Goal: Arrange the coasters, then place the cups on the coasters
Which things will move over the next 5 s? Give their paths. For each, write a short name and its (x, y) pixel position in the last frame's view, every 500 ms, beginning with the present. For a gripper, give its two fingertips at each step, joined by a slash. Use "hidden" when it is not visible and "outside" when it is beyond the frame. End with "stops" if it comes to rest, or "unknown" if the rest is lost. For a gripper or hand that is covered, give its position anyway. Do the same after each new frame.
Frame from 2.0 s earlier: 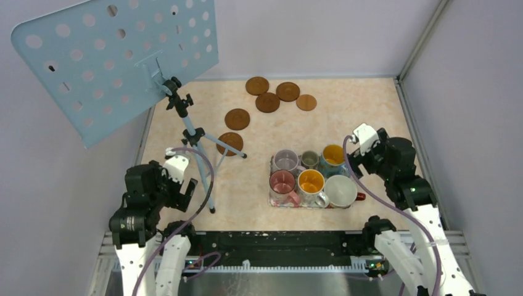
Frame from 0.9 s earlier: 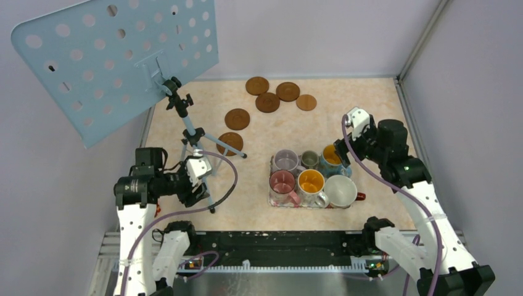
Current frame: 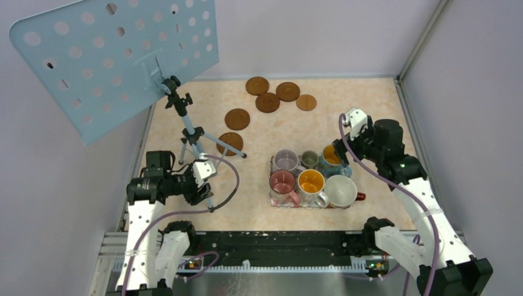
light blue music stand: (130, 91) (126, 87) (123, 83) (122, 78) (121, 73) (121, 69) (120, 67) stops
robot's left gripper: (207, 180)/(213, 194) (203, 177)/(209, 188) (200, 174)/(206, 183) (192, 169)/(198, 177) (181, 167)/(187, 173) (167, 159)/(174, 164) (165, 155)/(173, 162) (186, 151)/(196, 166) (232, 142)/(240, 157) (246, 114)/(258, 128) (252, 90)/(268, 100)
robot's right gripper: (335, 151)/(355, 135) (336, 153)/(356, 138) (336, 153)/(356, 138) (337, 154)/(357, 139) (337, 155)/(357, 139) (337, 156)/(357, 141) (336, 157)/(356, 142) (333, 145)/(352, 130) (324, 128)/(343, 115) (311, 112)/(328, 102) (302, 90)/(320, 86)

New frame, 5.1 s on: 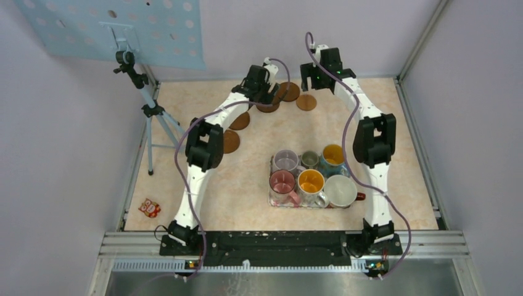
dark brown round coaster: (257, 86) (257, 86) (257, 87) (263, 91) (271, 96) (282, 104) (293, 112) (303, 116) (308, 117) stops
dark brown round coaster: (288, 92) (288, 92) (288, 92) (291, 96) (296, 102) (307, 110) (318, 117) (330, 123) (344, 125) (354, 125) (361, 127)
dark brown round coaster: (267, 102) (267, 102) (267, 102) (271, 108) (274, 114) (276, 121) (277, 128) stops
small light brown coaster: (306, 102) (306, 102) (306, 102) (311, 104) (315, 106) hidden hidden hidden (343, 106) stops
robot's left gripper: (251, 90)/(267, 99) (236, 79)/(252, 82) (240, 84)/(256, 88) (246, 88)/(260, 92) (259, 99)/(271, 104) (274, 111)/(284, 117) (283, 116)/(292, 123) (289, 120)/(297, 127) (298, 126)/(304, 134) (294, 119)/(303, 128) (291, 109)/(302, 117)
robot's right gripper: (301, 88)/(319, 84) (287, 93)/(304, 89) (290, 92)/(306, 87) (292, 96)/(307, 89) (299, 103)/(314, 95) (316, 114)/(329, 108) (324, 123)/(337, 118) (333, 123)/(345, 121) (354, 125)/(365, 124) (360, 125)/(371, 124) (366, 127)/(378, 126)

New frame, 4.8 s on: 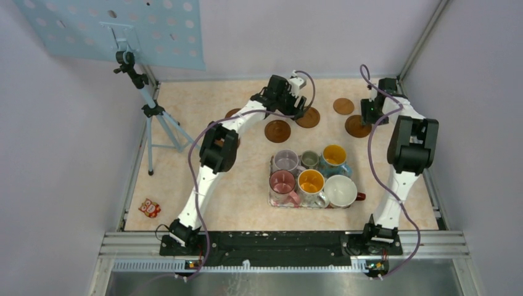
dark brown round coaster: (308, 117) (309, 118) (323, 126) (332, 130) (340, 133) (342, 133) (342, 133) (342, 133) (344, 133) (347, 134) (350, 135)
dark brown round coaster: (358, 126) (367, 128) (370, 129) (377, 130) (380, 131) (382, 134) stops
robot's left gripper: (291, 107)/(303, 116) (297, 111)/(305, 117) (312, 122)/(318, 128) (318, 126)/(324, 133) (327, 129)/(334, 136) (330, 129)/(336, 135) (315, 116)/(326, 124) (285, 98)/(297, 108) (276, 114)/(287, 125) (268, 115)/(278, 127) (264, 121)/(270, 133)
robot's right gripper: (364, 126)/(376, 126) (371, 128)/(383, 128) (377, 129)/(389, 130) (382, 131)/(395, 131) (384, 132)/(396, 132) (388, 134)/(402, 134) (373, 118)/(388, 117) (343, 117)/(356, 112) (341, 133)/(353, 127) (347, 134)/(358, 130) (356, 135)/(366, 131)

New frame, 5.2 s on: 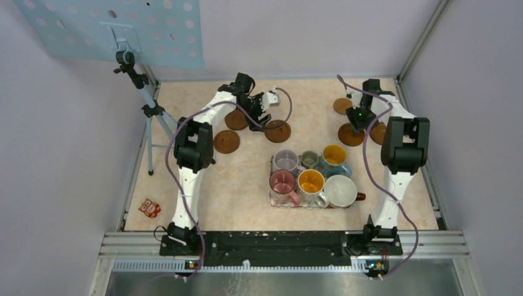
dark brown round coaster: (278, 131) (289, 132) (303, 133) (315, 134) stops
dark brown round coaster: (237, 119) (237, 119) (237, 119) (237, 119) (237, 119) (237, 119) (237, 119) (237, 119) (253, 126) (274, 133) (284, 135)
robot's left gripper: (261, 117)/(265, 131) (270, 123)/(270, 134) (298, 127)/(296, 137) (303, 128)/(301, 139) (290, 119)/(291, 135) (257, 98)/(268, 111) (228, 103)/(241, 111) (226, 111)/(237, 117) (241, 119)/(249, 123) (276, 123)/(282, 128) (280, 124)/(284, 130)
robot's right gripper: (356, 135)/(366, 131) (356, 137)/(366, 133) (355, 135)/(366, 132) (353, 132)/(364, 130) (348, 113)/(359, 111) (345, 109)/(356, 108) (345, 109)/(356, 108) (344, 110)/(355, 109) (347, 109)/(358, 109) stops

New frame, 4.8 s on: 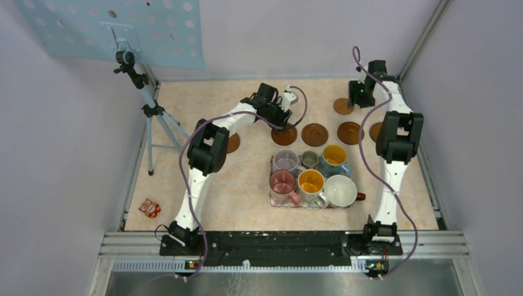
dark brown round coaster: (226, 141) (226, 141) (226, 141) (226, 141) (229, 143) (239, 143) (251, 140) stops
small light brown coaster: (343, 106) (343, 106) (343, 106) (343, 106) (343, 106) (343, 106) (343, 106) (343, 106) (339, 106) (312, 106) (297, 106)
robot's left gripper: (280, 123)/(285, 129) (277, 127)/(282, 133) (266, 123)/(275, 132) (221, 125)/(233, 132) (215, 133)/(224, 140) (233, 135)/(239, 140) (247, 130)/(253, 135) (246, 121)/(258, 130) (242, 111)/(255, 120) (244, 112)/(256, 121) (275, 103)/(286, 111)
robot's right gripper: (348, 108)/(360, 107) (348, 107)/(360, 107) (348, 107)/(359, 107) (346, 107)/(357, 107) (346, 106)/(358, 106) (348, 107)/(359, 106) (348, 107)/(359, 106) (349, 104)/(360, 103) (345, 107)/(353, 106) (313, 101)/(316, 101) (307, 97)/(318, 99)

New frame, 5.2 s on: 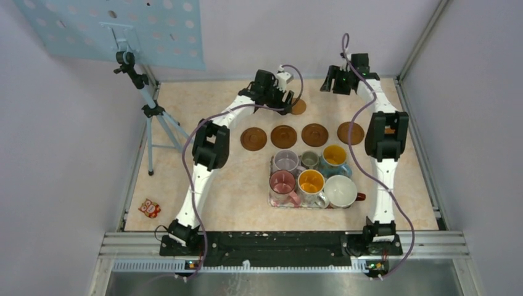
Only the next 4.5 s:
small light brown coaster: (297, 106) (297, 106) (282, 108) (253, 113) (229, 117) (227, 118) (227, 119) (228, 122) (230, 129) (227, 136)
robot's left gripper: (279, 102)/(291, 110) (282, 100)/(293, 107) (270, 101)/(278, 106) (237, 105)/(244, 110) (216, 113)/(224, 119) (217, 102)/(229, 110) (221, 107)/(234, 111) (223, 117)/(234, 120) (220, 127)/(230, 130) (214, 137)/(223, 141)

